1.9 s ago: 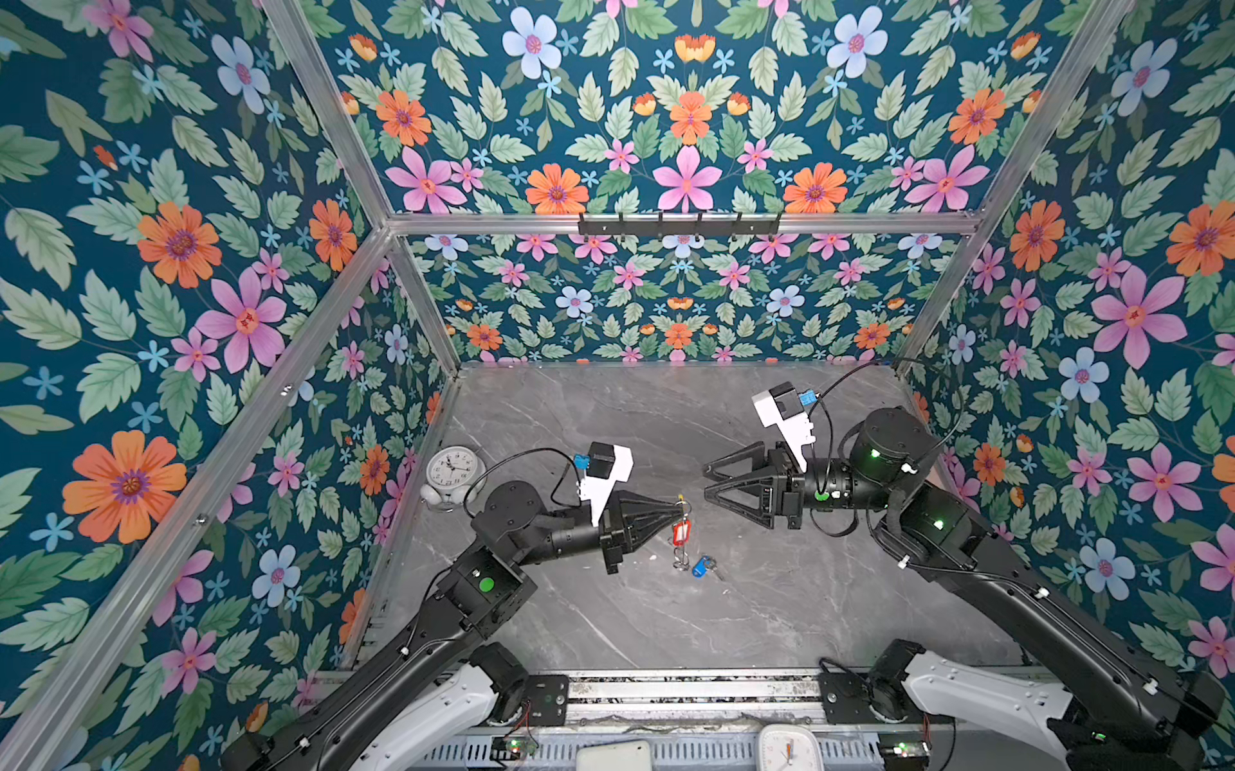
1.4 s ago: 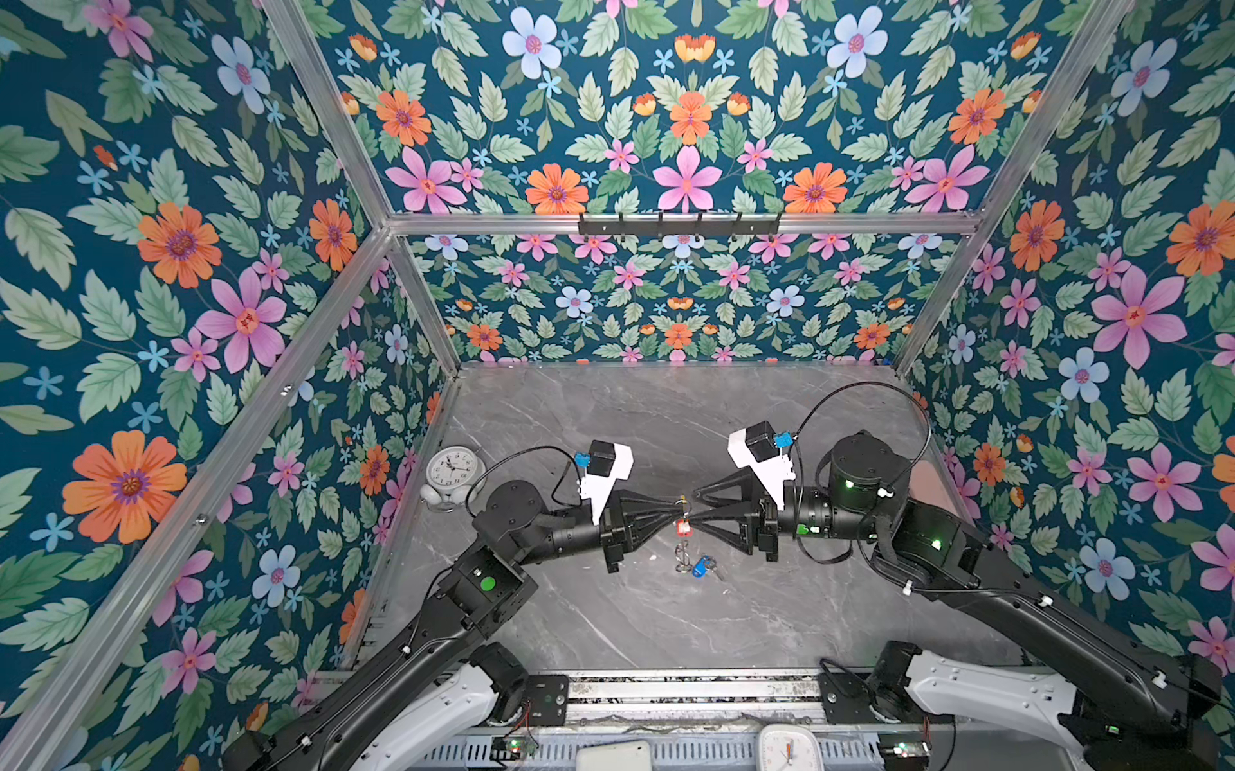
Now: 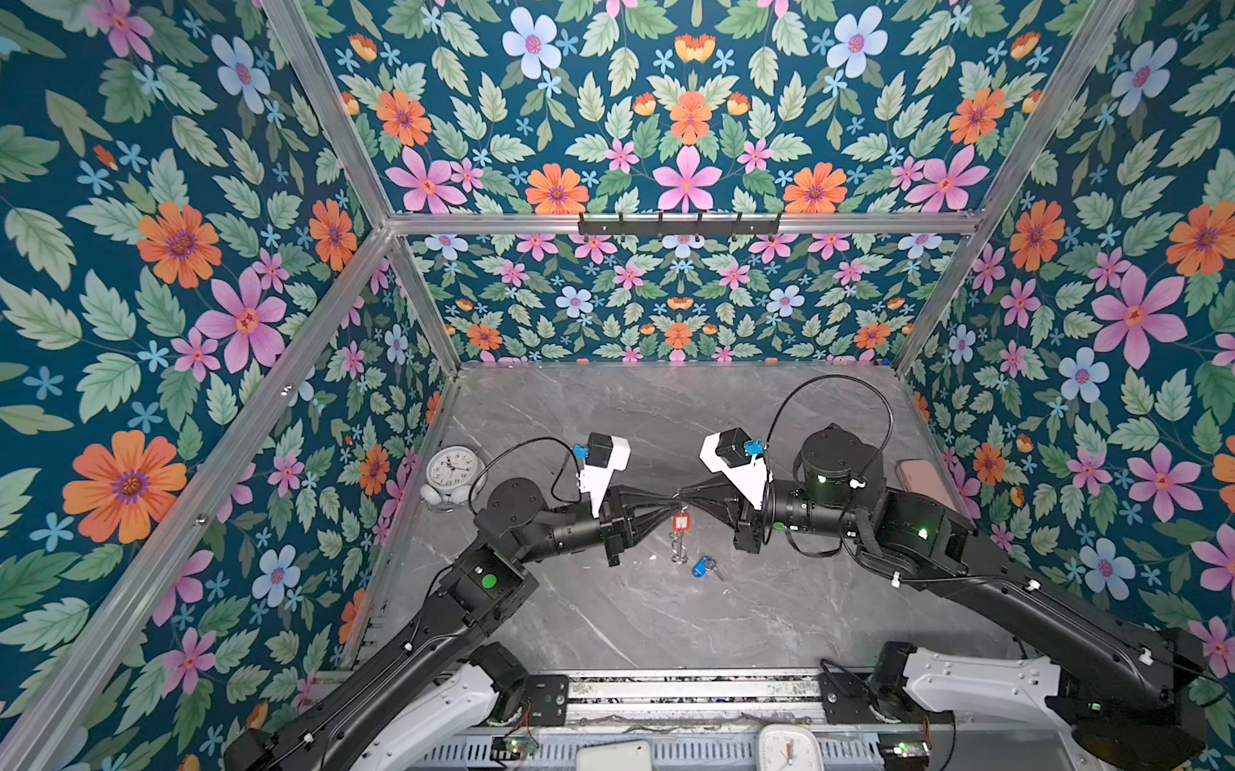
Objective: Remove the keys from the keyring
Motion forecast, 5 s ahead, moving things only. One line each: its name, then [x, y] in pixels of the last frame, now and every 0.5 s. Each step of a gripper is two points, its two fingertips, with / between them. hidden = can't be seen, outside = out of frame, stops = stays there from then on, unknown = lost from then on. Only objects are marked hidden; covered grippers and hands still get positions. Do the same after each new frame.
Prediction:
robot's left gripper: [682, 506]/[682, 506] [675, 507]/[676, 507] [675, 504]/[675, 504] [667, 495]/[667, 495] [666, 488]/[666, 488] [656, 483]/[663, 498] [672, 498]/[676, 510] [687, 510]/[689, 516] [692, 516]/[693, 517] [688, 515]/[688, 515] [675, 490]/[675, 490]
robot's right gripper: [683, 494]/[683, 493] [679, 481]/[678, 481] [691, 489]/[692, 473] [678, 498]/[680, 484] [670, 483]/[671, 478] [678, 480]/[678, 480] [690, 499]/[691, 499] [696, 511]/[696, 511] [696, 514]/[696, 513] [701, 507]/[706, 492] [694, 482]/[697, 469]

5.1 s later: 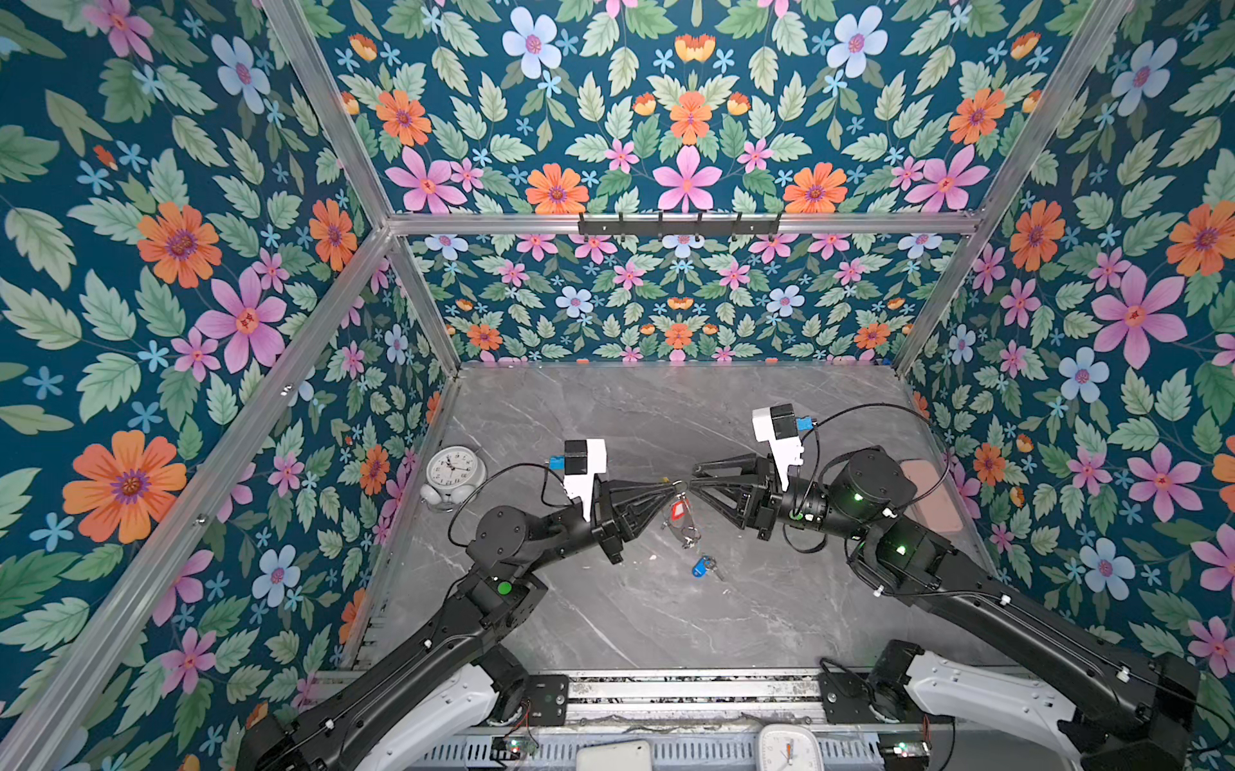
metal keyring holder with small rings: [681, 518] [683, 517] [683, 521] [684, 526] [689, 535] [692, 542] [692, 542] [691, 540] [674, 510] [665, 483] [665, 485]
key with red tag: [677, 509] [677, 507] [682, 508] [686, 511] [692, 524] [696, 534] [695, 532] [693, 529] [674, 500] [661, 476] [658, 478]
key with yellow head: [668, 482] [671, 478] [677, 481] [683, 487] [689, 500] [695, 511] [695, 511] [692, 506] [670, 474] [653, 455] [655, 459]
robot's left gripper: [675, 488]/[675, 488] [672, 485]/[672, 485] [673, 483]/[673, 483] [659, 478]/[665, 495] [682, 494]/[688, 510] [691, 503]/[695, 515] [697, 514]/[697, 514] [692, 507]/[692, 507] [668, 473]/[668, 474] [655, 455]/[655, 455] [652, 457]/[652, 458]
robot's right gripper: [691, 483]/[694, 470] [685, 486]/[685, 479] [682, 481]/[682, 481] [691, 486]/[691, 485] [700, 503]/[700, 503] [701, 510]/[701, 509] [699, 511]/[699, 510] [709, 504]/[715, 488] [705, 488]/[713, 473] stops

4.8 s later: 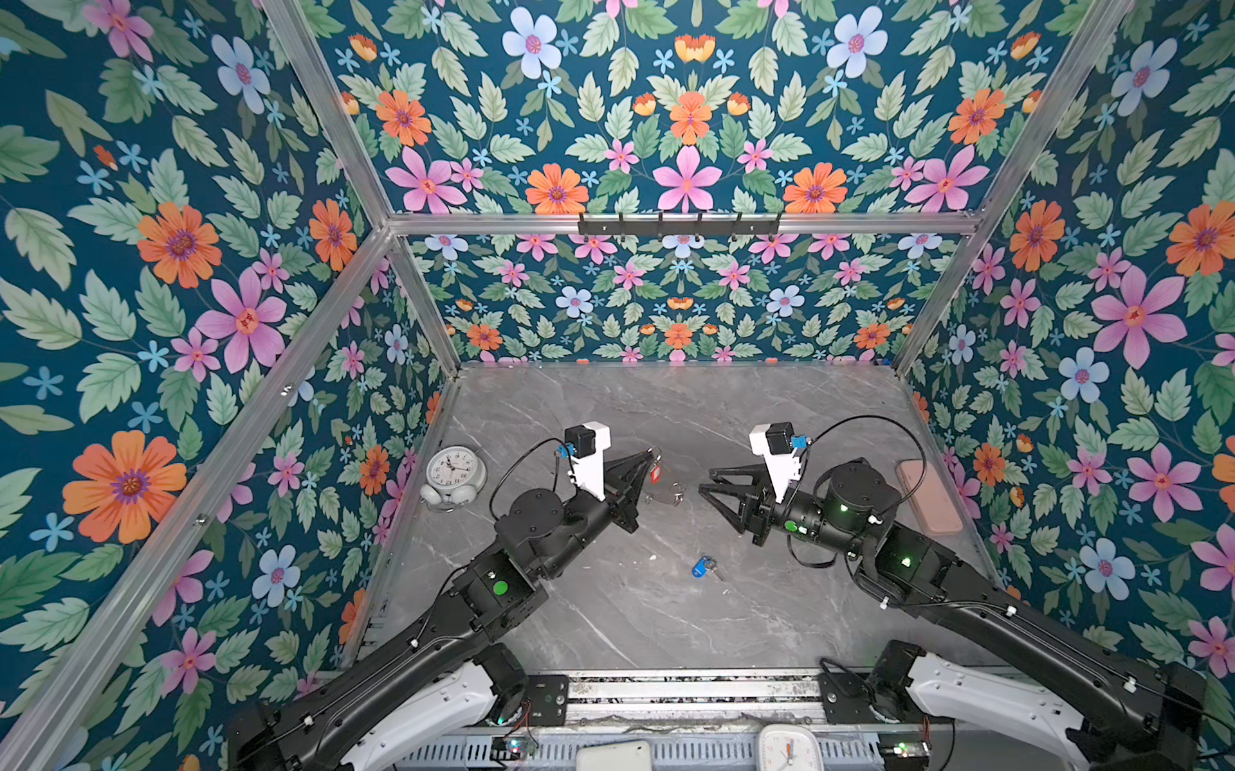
metal keyring holder with small rings: [664, 482] [668, 490] [677, 506] [671, 522] [687, 518] [681, 544] [685, 548] [689, 552] [691, 554] [691, 555] [676, 535]
key with red tag: [656, 474] [662, 484] [673, 499] [677, 507] [689, 507] [687, 534] [690, 539] [694, 544] [695, 547] [693, 547] [680, 524]
key with yellow head: [652, 455] [658, 465] [668, 473] [675, 482] [687, 486] [687, 515] [689, 520] [691, 526] [693, 530] [693, 530] [680, 496]
robot's left gripper: [652, 455]/[652, 455] [657, 466]/[657, 466] [670, 485]/[670, 485] [672, 484]/[672, 484] [658, 478]/[668, 492] [680, 497]/[687, 508] [684, 511]/[689, 521] [692, 522]/[695, 531] [692, 526]/[693, 530] [691, 527]/[691, 527] [672, 498]/[672, 499]
robot's right gripper: [700, 488]/[710, 475] [694, 485]/[701, 469] [685, 492]/[684, 479] [681, 484]/[681, 483] [692, 487]/[692, 486] [693, 514]/[693, 514] [697, 515]/[697, 514] [698, 521]/[698, 521] [698, 527]/[698, 526] [695, 527]/[696, 521] [694, 505]/[700, 487]

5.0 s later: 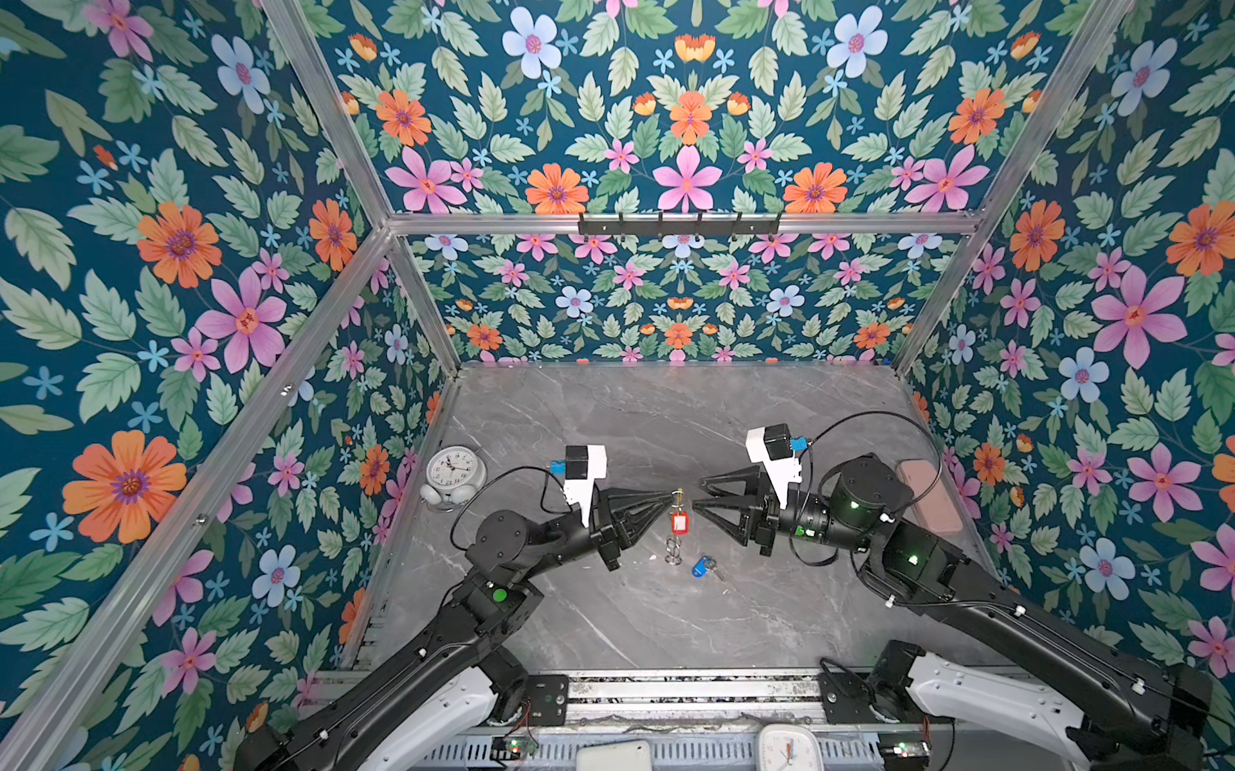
metal keyring holder with small rings: [675, 534] [679, 520] [681, 519] [681, 530] [690, 540] [699, 547] [700, 549] [700, 548] [690, 536] [681, 515] [672, 502]
key with red tag: [679, 522] [677, 507] [676, 511] [682, 516] [691, 529] [698, 539] [697, 540] [698, 541] [689, 527] [683, 506] [676, 496]
key with yellow head: [679, 493] [673, 480] [674, 482] [678, 492] [676, 518] [677, 539] [680, 540] [673, 541] [662, 533] [653, 519] [647, 497]
robot's left gripper: [672, 497]/[672, 497] [670, 484]/[670, 484] [668, 483]/[668, 484] [661, 477]/[666, 492] [681, 498]/[684, 507] [689, 515]/[691, 522] [693, 517]/[693, 520] [693, 520]/[693, 520] [684, 508]/[684, 508] [672, 482]/[672, 482] [672, 479]/[672, 479]
robot's right gripper: [694, 503]/[700, 485] [684, 488]/[686, 477] [680, 484]/[680, 483] [683, 485]/[683, 484] [692, 509]/[692, 508] [697, 514]/[697, 513] [697, 516]/[697, 515] [696, 516]/[696, 516] [697, 516]/[704, 488] [689, 515]/[701, 487] [680, 497]/[685, 487]

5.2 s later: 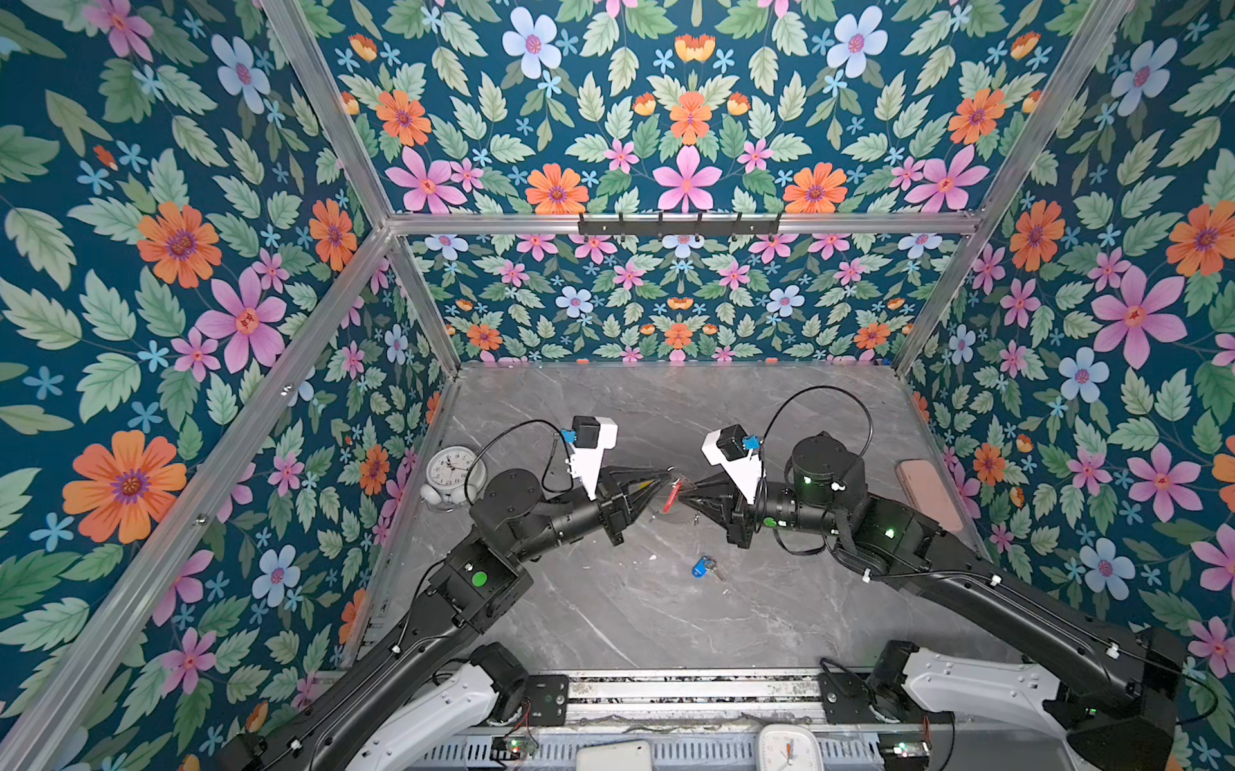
metal keyring holder with small rings: [670, 499] [666, 497] [664, 495] [667, 516] [664, 526] stops
key with red tag: [673, 495] [670, 493] [666, 492] [672, 500] [673, 509] [675, 515] stops
key with yellow head: [645, 488] [637, 484] [639, 484] [650, 506] [661, 497] [666, 492] stops
robot's left gripper: [671, 476]/[671, 476] [669, 472]/[669, 472] [667, 467]/[667, 467] [669, 481]/[669, 481] [664, 490]/[664, 490] stops
robot's right gripper: [680, 495]/[681, 491] [679, 495]/[680, 494] [677, 493]/[678, 492] [671, 509]/[672, 507] [683, 549]/[690, 518] [699, 502]/[702, 477] [686, 525]/[685, 496] [676, 517]/[679, 493] [678, 509]/[680, 495] [677, 510]/[678, 500] [677, 507]/[677, 506]

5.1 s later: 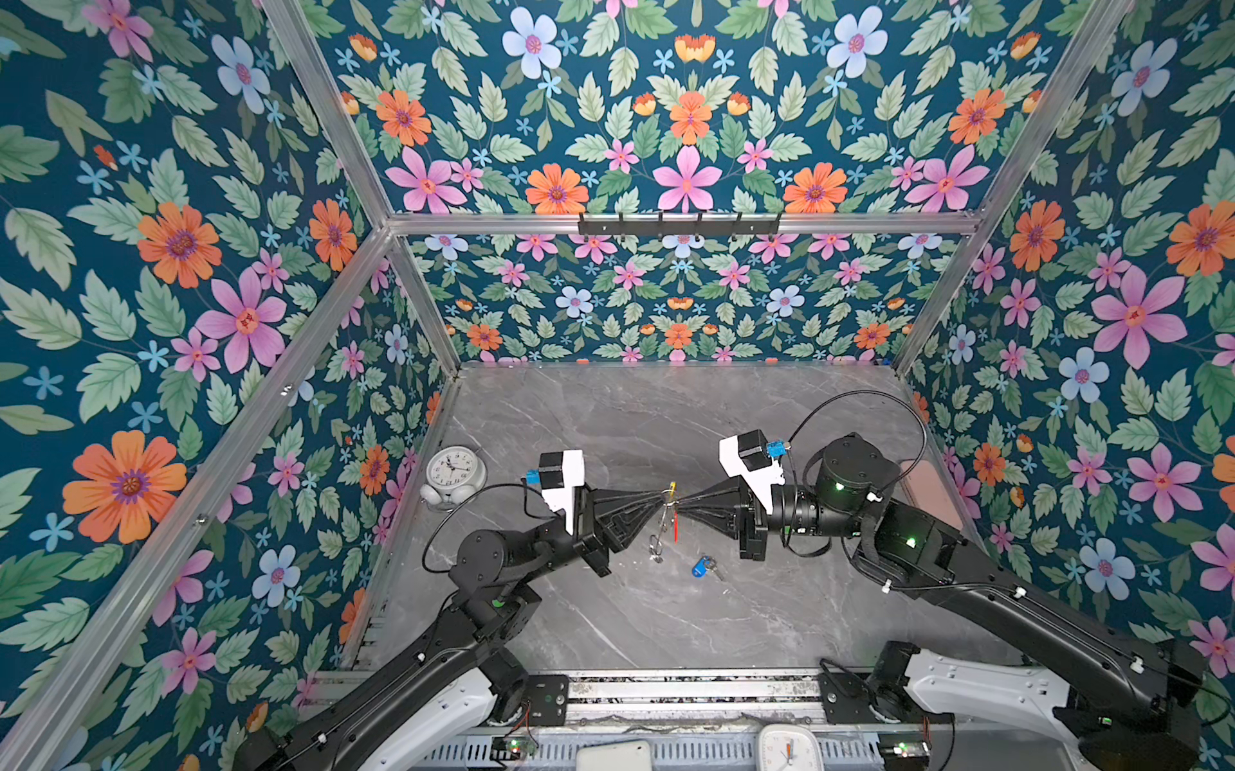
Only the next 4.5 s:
metal keyring holder with small rings: [662, 530] [657, 526] [661, 529] [678, 535] [676, 529] [667, 528] [677, 531] [689, 537] [694, 549] [693, 556]
key with red tag: [675, 522] [670, 519] [675, 517] [682, 520] [680, 518] [681, 517] [687, 520] [696, 527] [704, 543] [702, 547]
key with yellow head: [671, 490] [665, 487] [670, 489] [675, 503] [672, 496] [671, 488] [679, 492] [688, 499] [696, 513] [696, 522]
robot's left gripper: [662, 496]/[662, 496] [665, 495]/[665, 495] [668, 497]/[668, 497] [671, 498]/[671, 498] [669, 497]/[669, 498] [667, 495]/[668, 495] [668, 494]/[668, 494] [665, 483]/[671, 501] [681, 503]/[689, 520] [692, 524]/[694, 533]
robot's right gripper: [677, 507]/[677, 506] [670, 512]/[670, 511] [680, 528]/[681, 512] [702, 506]/[704, 478] [683, 505]/[682, 490] [676, 504]/[676, 498] [678, 501]/[678, 501] [696, 513]/[696, 512] [701, 526]/[702, 526] [699, 534]/[700, 533]

